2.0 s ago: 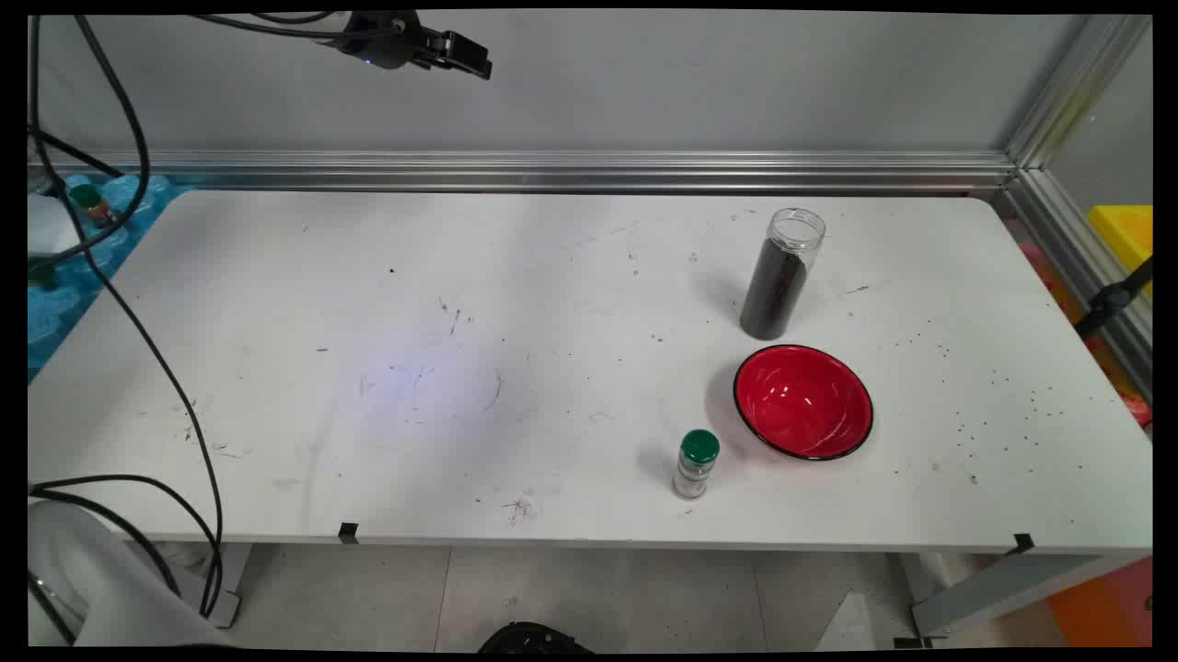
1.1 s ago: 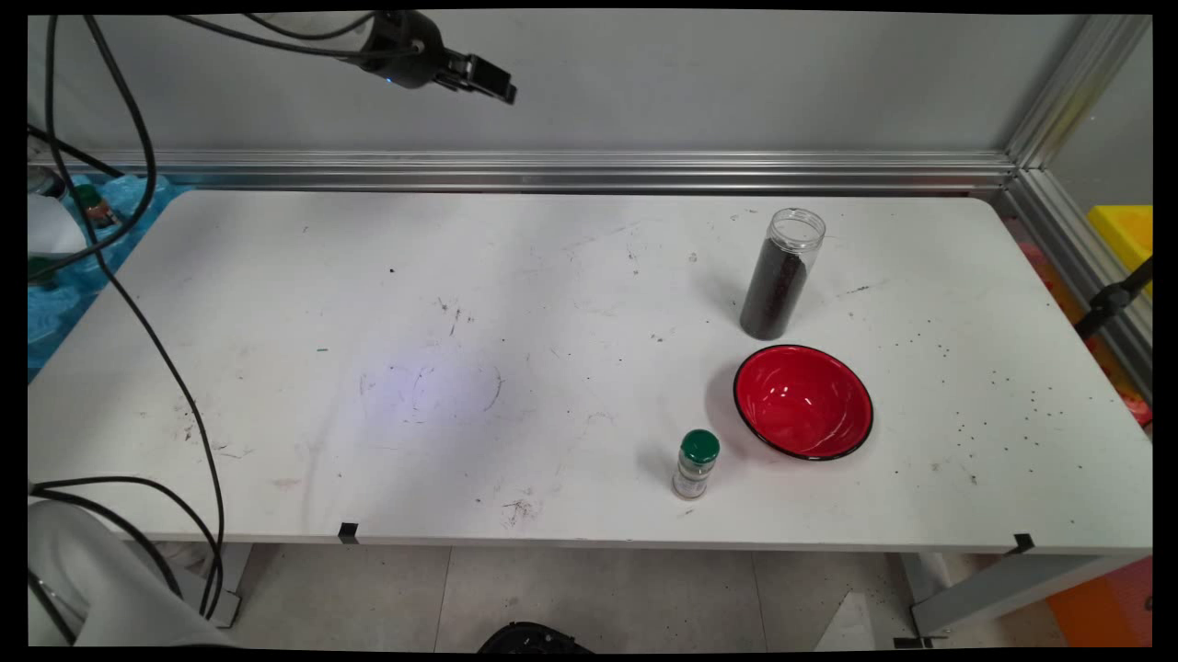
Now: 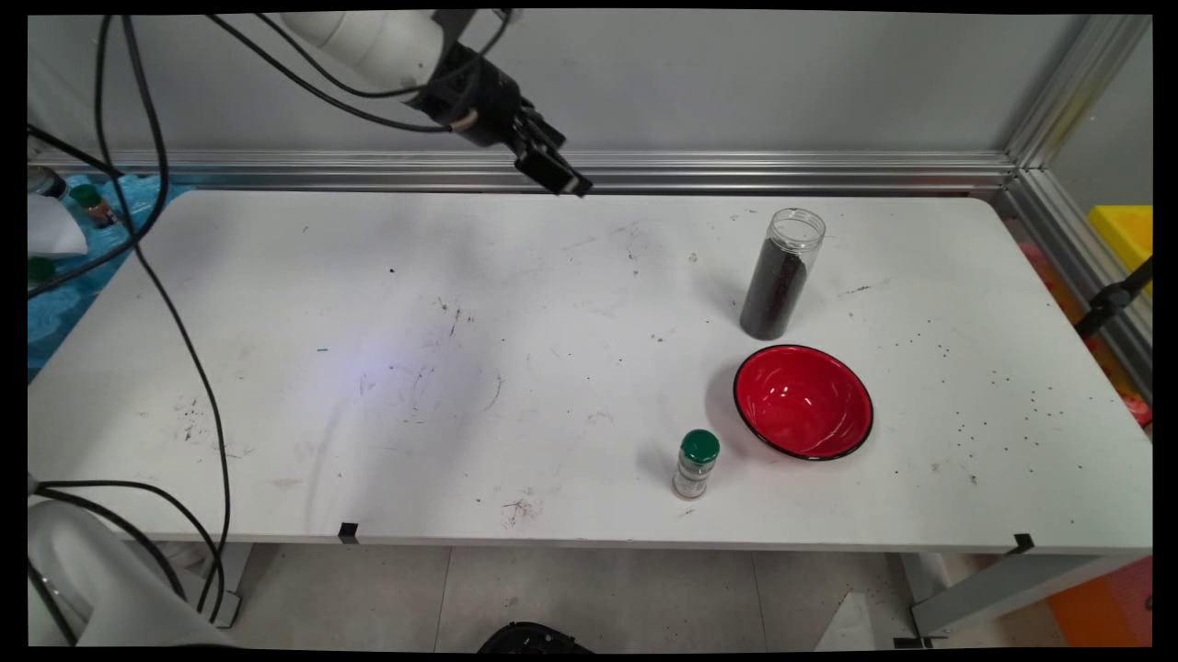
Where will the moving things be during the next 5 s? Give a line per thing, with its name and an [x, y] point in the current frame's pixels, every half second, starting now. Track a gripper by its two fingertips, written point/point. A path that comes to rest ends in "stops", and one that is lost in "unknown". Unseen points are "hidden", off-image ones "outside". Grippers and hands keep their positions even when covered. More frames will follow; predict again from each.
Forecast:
clear jar of dark seeds: [780, 274] [780, 274] [780, 274] [780, 274] [781, 274] [782, 273] [782, 272] [782, 272] [790, 250] [804, 224] [822, 216]
black two-finger gripper: [587, 189]/[561, 142] [635, 230]/[621, 175] [692, 261]/[685, 200] [736, 285]/[729, 227] [762, 302]/[754, 247] [772, 311]/[765, 261] [782, 320]/[777, 276] [782, 318]/[777, 277] [791, 298]/[786, 258] [803, 275]/[800, 235] [817, 268]/[817, 224]

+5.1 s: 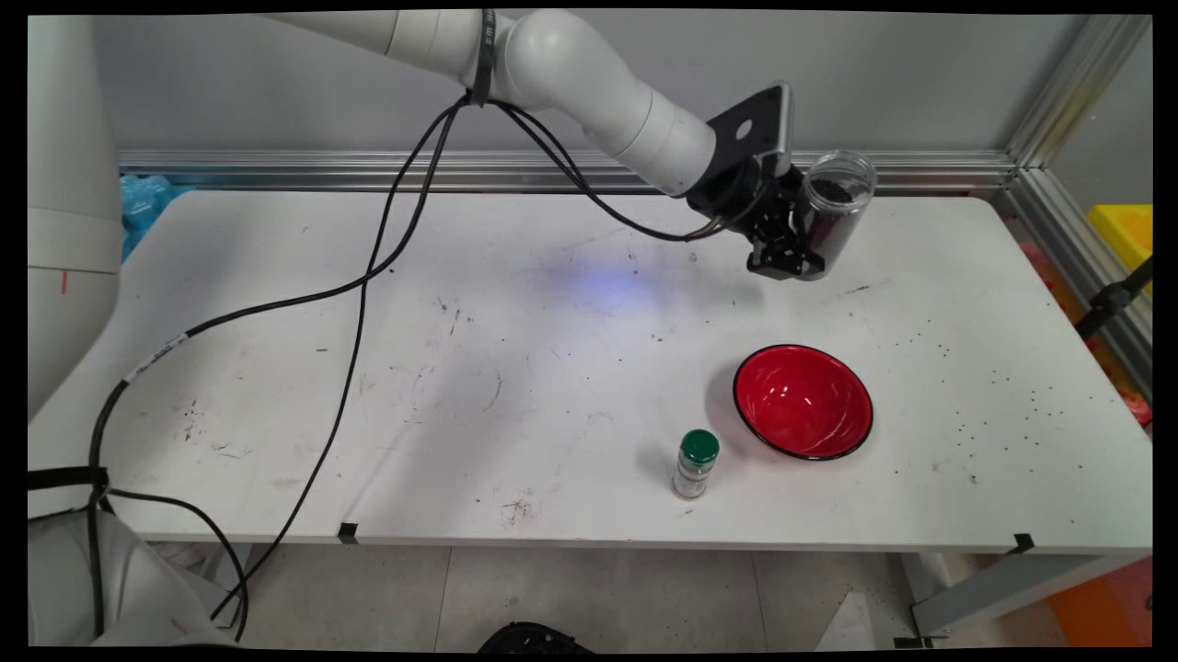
clear jar of dark seeds: [825, 215] [833, 224] [826, 245] [825, 267] [825, 282] [825, 294] [826, 303] [828, 305] [834, 303] [840, 301] [845, 298]
black two-finger gripper: [819, 267]/[819, 222] [822, 271]/[830, 223] [812, 283]/[832, 230] [805, 296]/[837, 244] [803, 302]/[844, 256] [803, 305]/[850, 265] [808, 303]/[858, 272] [815, 302]/[863, 269] [826, 298]/[871, 265] [836, 294]/[878, 263] [847, 291]/[885, 259]

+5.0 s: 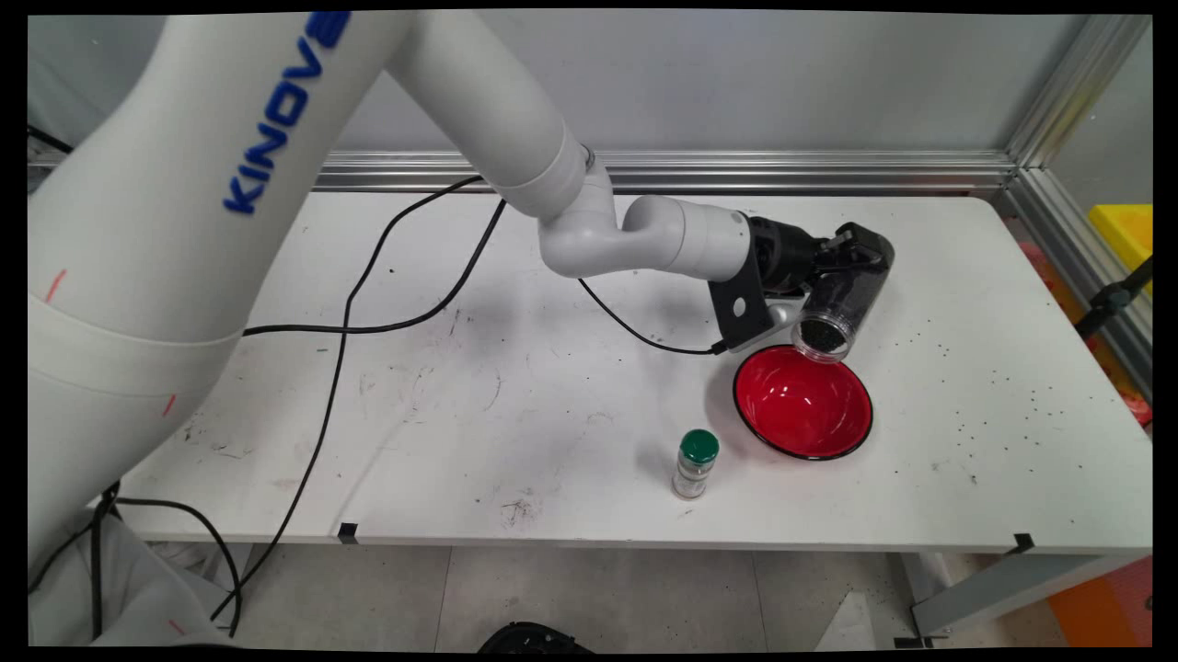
black two-finger gripper: [847, 291]/[885, 259] [854, 289]/[890, 259] [858, 287]/[894, 259] [861, 287]/[896, 259] [863, 285]/[898, 257] [865, 283]/[900, 256] [867, 281]/[903, 254] stops

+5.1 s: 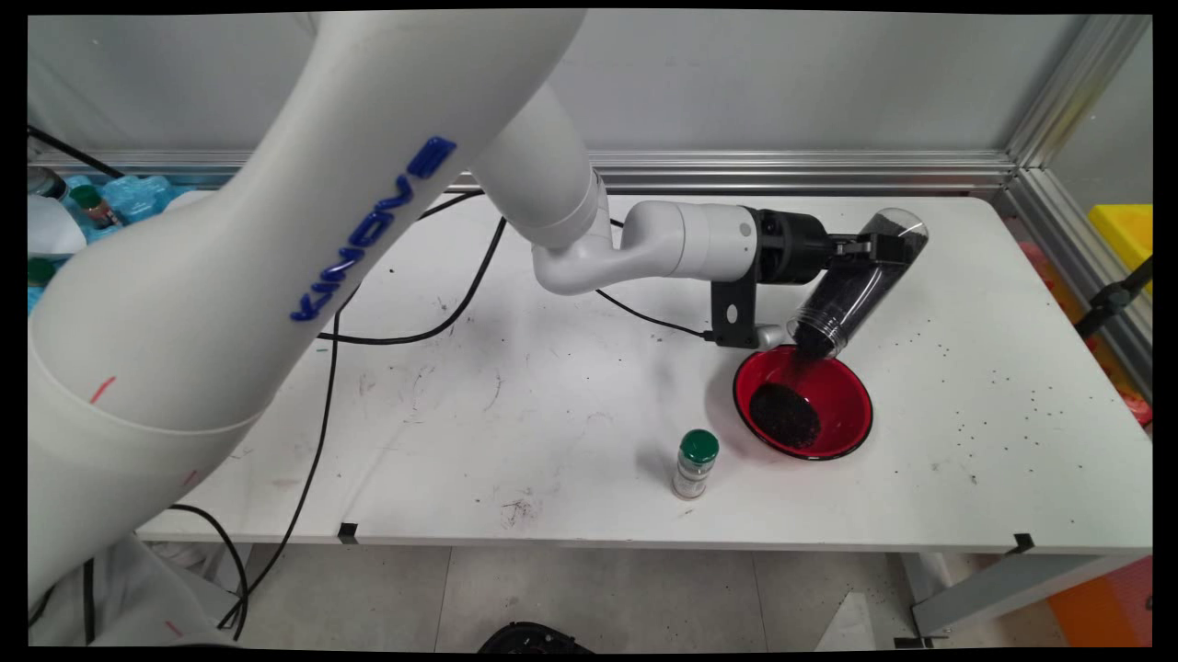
clear jar of dark seeds: [858, 283] [858, 283] [859, 282] [860, 280] [854, 278] [846, 276] [835, 273] [824, 271] [814, 269] [810, 264] [810, 255]
black two-finger gripper: [872, 276]/[911, 250] [872, 276]/[909, 248] [874, 274]/[911, 243] [870, 273]/[907, 237] [856, 272]/[897, 234] [839, 275]/[887, 234] [818, 279]/[873, 235] [803, 284]/[859, 239] [791, 290]/[846, 244] [788, 291]/[837, 243] [792, 289]/[829, 236]

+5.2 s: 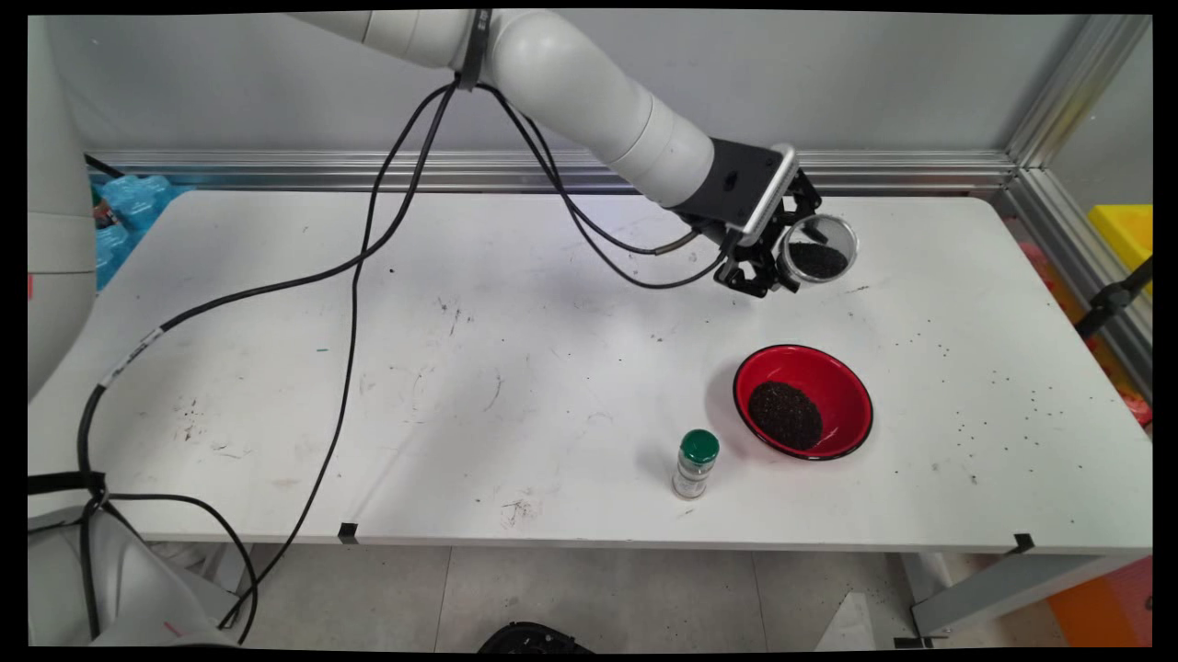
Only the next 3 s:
clear jar of dark seeds: [810, 252] [817, 239] [821, 231] [821, 234] [812, 254] [801, 278] [803, 282]
black two-finger gripper: [793, 289]/[826, 234] [798, 285]/[819, 229] [800, 280]/[809, 230] [799, 287]/[805, 240] [794, 304]/[797, 261] [788, 324]/[788, 284] [792, 328]/[792, 288]

